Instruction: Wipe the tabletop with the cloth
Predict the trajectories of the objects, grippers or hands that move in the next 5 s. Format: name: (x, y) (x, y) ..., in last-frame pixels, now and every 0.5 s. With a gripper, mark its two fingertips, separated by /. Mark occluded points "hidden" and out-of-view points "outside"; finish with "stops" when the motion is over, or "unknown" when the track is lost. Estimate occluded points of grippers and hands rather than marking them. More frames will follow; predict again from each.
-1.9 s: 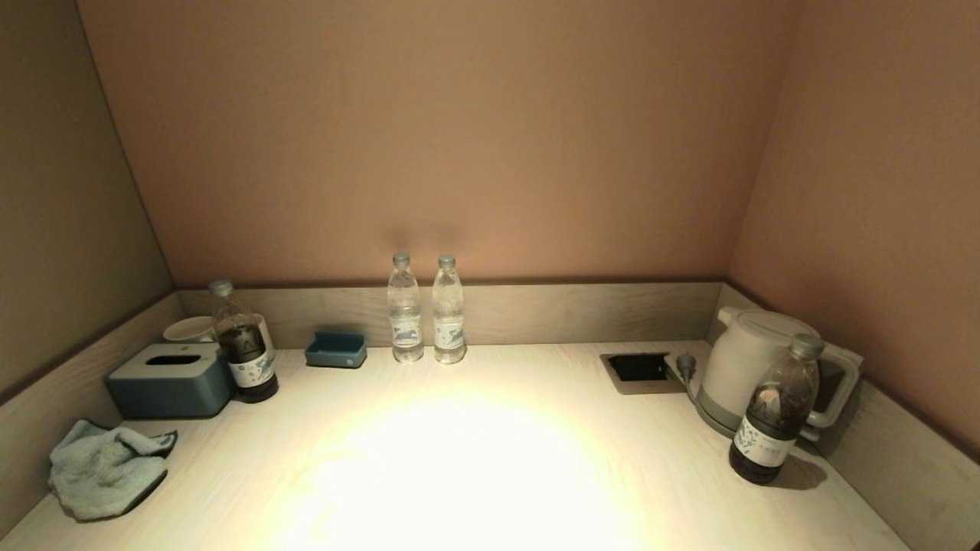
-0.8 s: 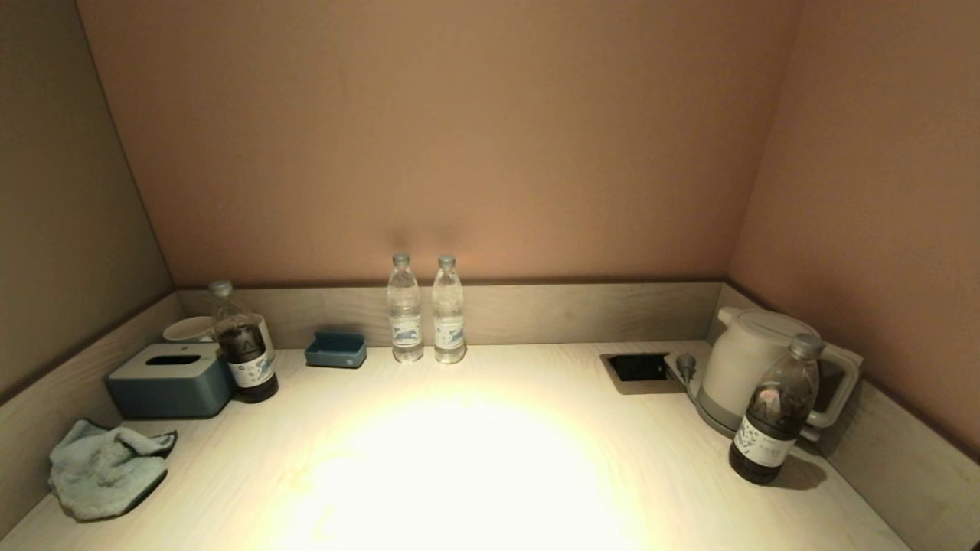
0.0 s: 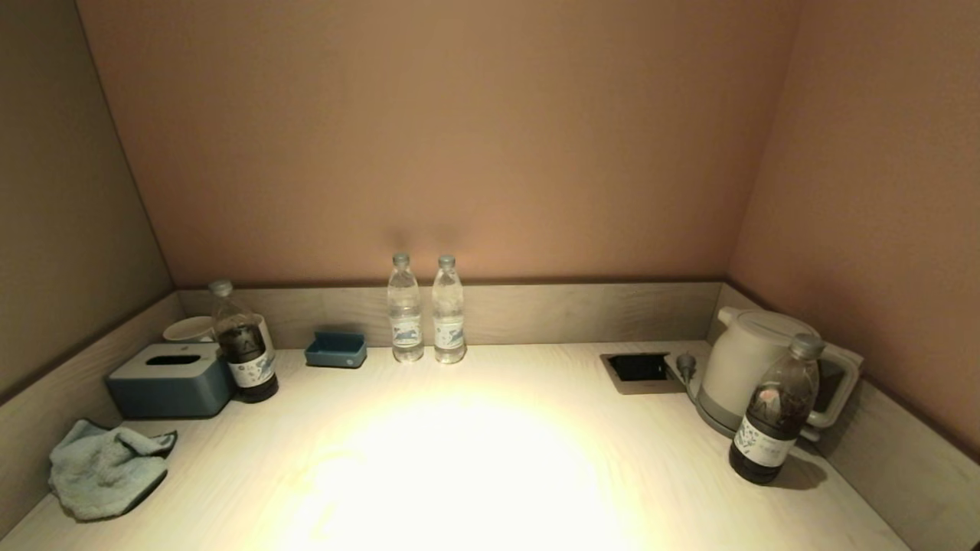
light blue cloth: (107, 467) (107, 467) (107, 467) (107, 467) (107, 467) (107, 467) (107, 467) (107, 468) (107, 470) (106, 469) (130, 425)
robot's left gripper: outside outside (43, 444)/(47, 443) (76, 439)/(79, 438) (87, 444)/(90, 443) (70, 450)/(123, 432) (72, 450)/(145, 426) (77, 462)/(157, 435) (100, 465)/(150, 447) (121, 451)/(125, 449) (96, 403)/(101, 402)

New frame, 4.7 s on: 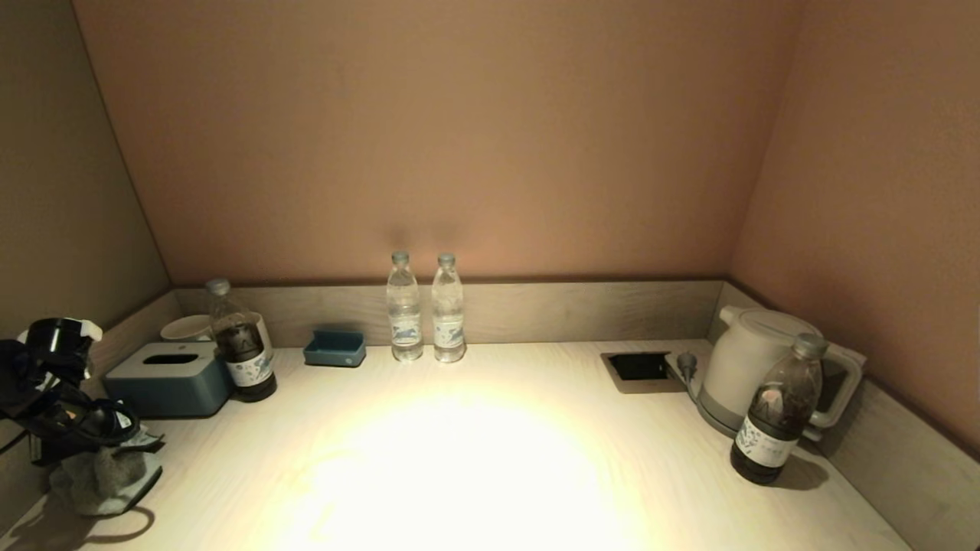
light blue cloth: (106, 468) (141, 403) (177, 337) (218, 341) (247, 410) (252, 457) (256, 474) (262, 478) (268, 481) (292, 485) (324, 489)
robot's left gripper: (115, 442)/(120, 440) (87, 369)/(92, 368) (129, 281)/(134, 279) (194, 292)/(199, 291) (232, 357)/(236, 356) (244, 412)/(248, 411) (242, 443)/(246, 442) (237, 460)/(241, 459) (265, 448)/(268, 447) (305, 451)/(309, 451) (365, 464)/(368, 464)

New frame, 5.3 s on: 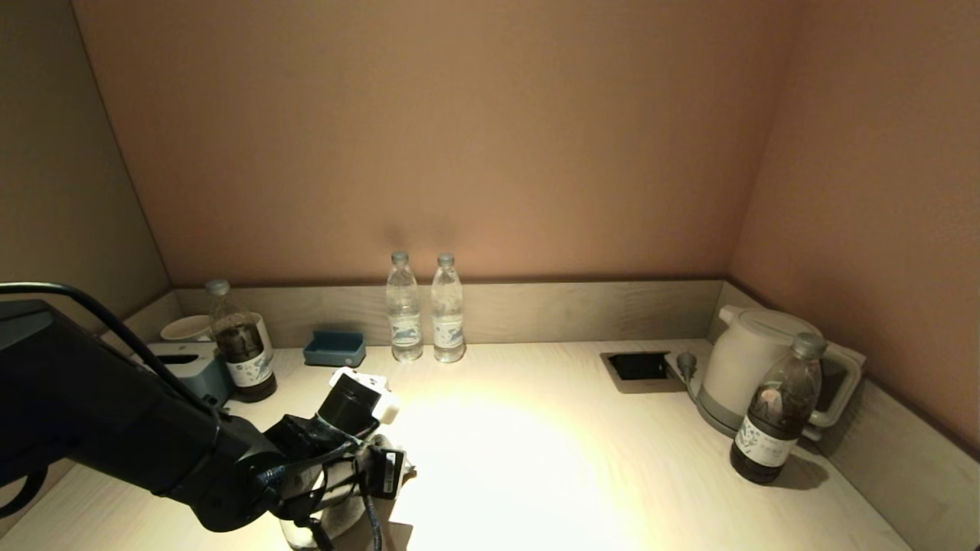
light blue cloth: (345, 491) (399, 485) (456, 419) (466, 407) (464, 469) (462, 507) (428, 491) (383, 473) (330, 466) (298, 470) (318, 481)
robot's left gripper: (383, 456)/(387, 457) (425, 442)/(428, 443) (458, 374)/(462, 375) (462, 347)/(466, 348) (482, 436)/(485, 437) (466, 472)/(469, 473) (433, 460)/(436, 461) (384, 444)/(387, 445) (315, 432)/(319, 433) (271, 466)/(275, 466) (323, 470)/(327, 472)

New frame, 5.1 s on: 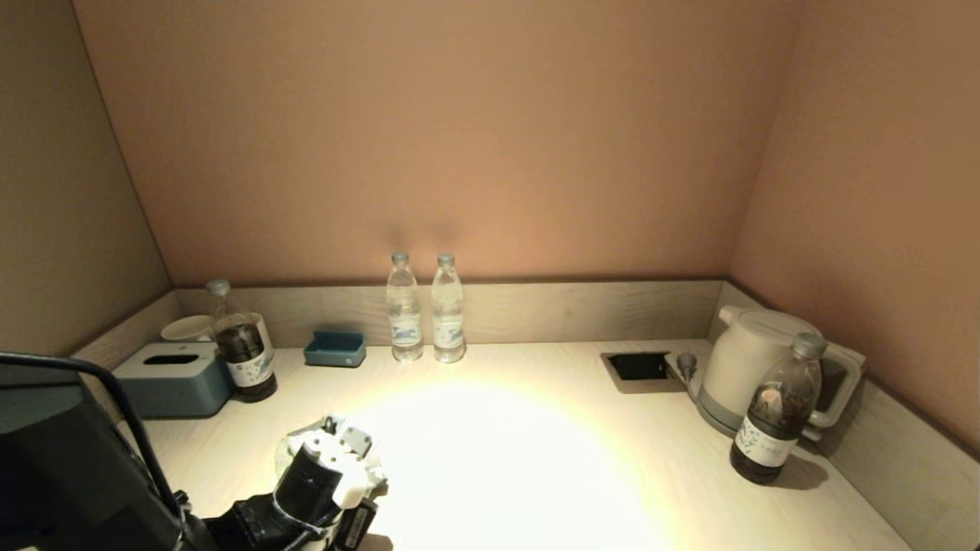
light blue cloth: (328, 484) (395, 482) (413, 486) (427, 491) (404, 488) (353, 483) (302, 482) (252, 480) (194, 468) (121, 422) (104, 342)
robot's left gripper: (347, 470)/(350, 471) (431, 462)/(434, 464) (490, 450)/(493, 452) (467, 488)/(469, 490) (390, 497)/(393, 499) (319, 482)/(322, 483) (250, 482)/(253, 483) (191, 484)/(195, 485) (134, 448)/(138, 449) (75, 376)/(80, 376) (61, 289)/(67, 289)

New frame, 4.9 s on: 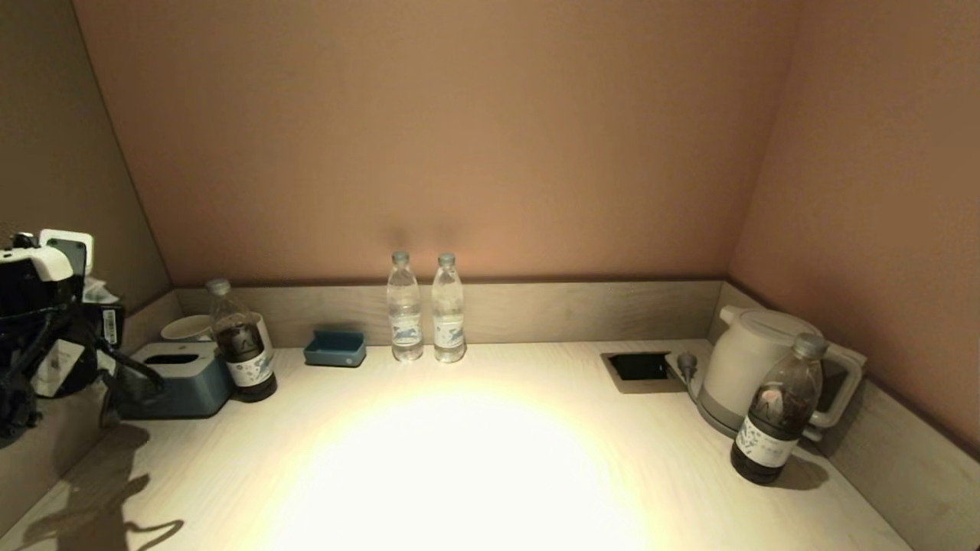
light blue cloth: (104, 352) (106, 280) (95, 237) (112, 265) (129, 324) (99, 382) (72, 440) (63, 475) (63, 488) (63, 501) (67, 504)
robot's left gripper: (63, 303)/(68, 303) (65, 206)/(71, 207) (40, 159)/(47, 159) (85, 172)/(90, 171) (86, 252)/(90, 251) (71, 318)/(75, 317) (41, 379)/(45, 378) (44, 417)/(49, 416) (54, 429)/(59, 428) (54, 451)/(59, 451) (68, 458)/(72, 458)

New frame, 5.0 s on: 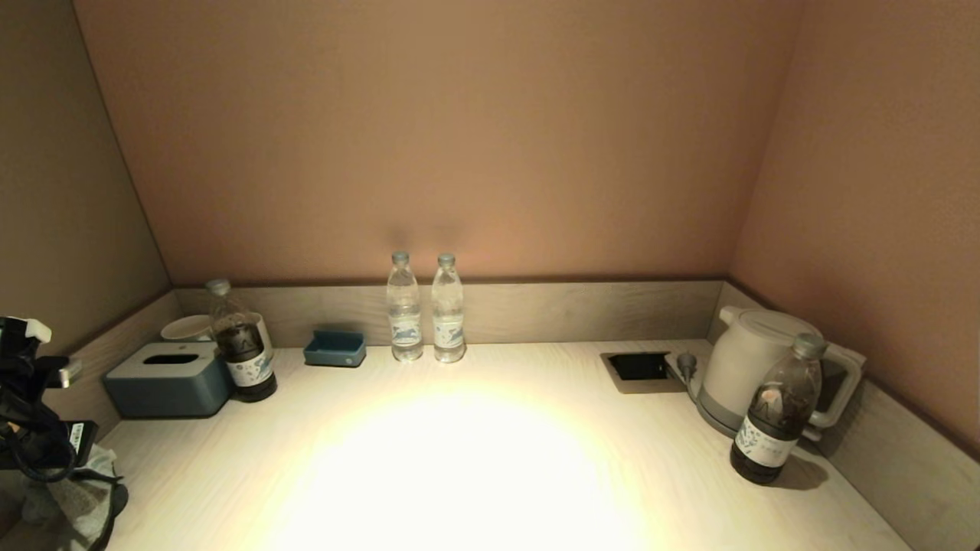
robot's left gripper: (68, 458)/(72, 458) (65, 465)/(70, 465) (67, 471)/(72, 471) (67, 475)/(72, 475) (67, 475)/(72, 475) (44, 474)/(96, 472) (29, 457)/(109, 453) (47, 433)/(134, 423) (72, 405)/(156, 388) (99, 392)/(144, 383) (128, 376)/(131, 376)

